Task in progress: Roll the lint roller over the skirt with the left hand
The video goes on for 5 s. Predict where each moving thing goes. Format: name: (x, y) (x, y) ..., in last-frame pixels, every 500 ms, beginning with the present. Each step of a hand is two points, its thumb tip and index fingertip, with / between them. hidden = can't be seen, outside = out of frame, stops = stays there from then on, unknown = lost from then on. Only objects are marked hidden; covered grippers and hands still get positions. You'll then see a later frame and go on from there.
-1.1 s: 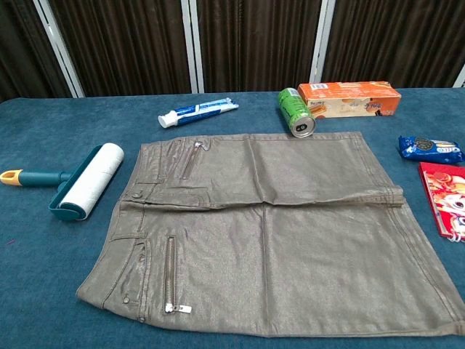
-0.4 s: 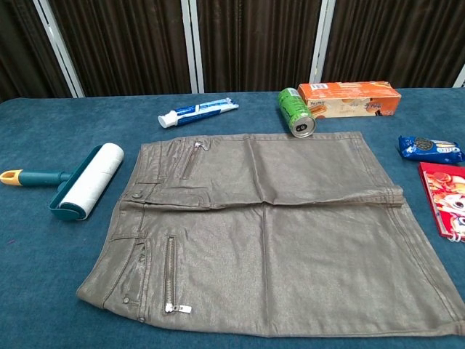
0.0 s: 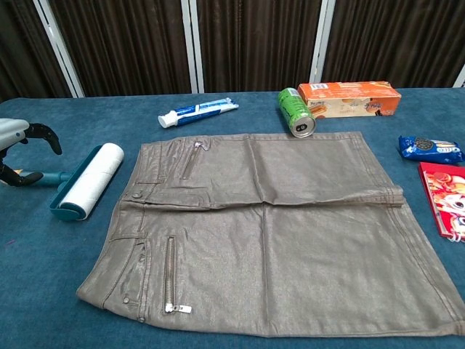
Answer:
teal lint roller: (76, 181) (76, 181) (76, 181) (76, 178) (88, 159) (131, 140) (166, 150) (210, 162) (228, 169) (223, 169) (160, 161)
left robot hand: (42, 174)/(60, 153) (44, 189)/(62, 167) (57, 186)/(70, 169) (57, 183)/(68, 168) (66, 155)/(77, 146) (110, 132)/(121, 123) (148, 138)/(158, 129) (194, 148)/(205, 138) (212, 156)/(224, 145) (206, 159)/(219, 148) (139, 151)/(153, 140)

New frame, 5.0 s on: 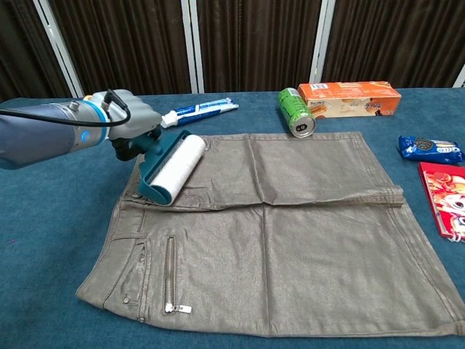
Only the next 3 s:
teal lint roller: (160, 161) (167, 161) (228, 181) (215, 180) (150, 169) (98, 168) (84, 169)
left robot hand: (139, 151)/(153, 140) (145, 151)/(160, 142) (208, 170)/(222, 160) (195, 167)/(210, 157) (130, 158)/(145, 149) (74, 160)/(91, 150) (60, 164)/(76, 151)

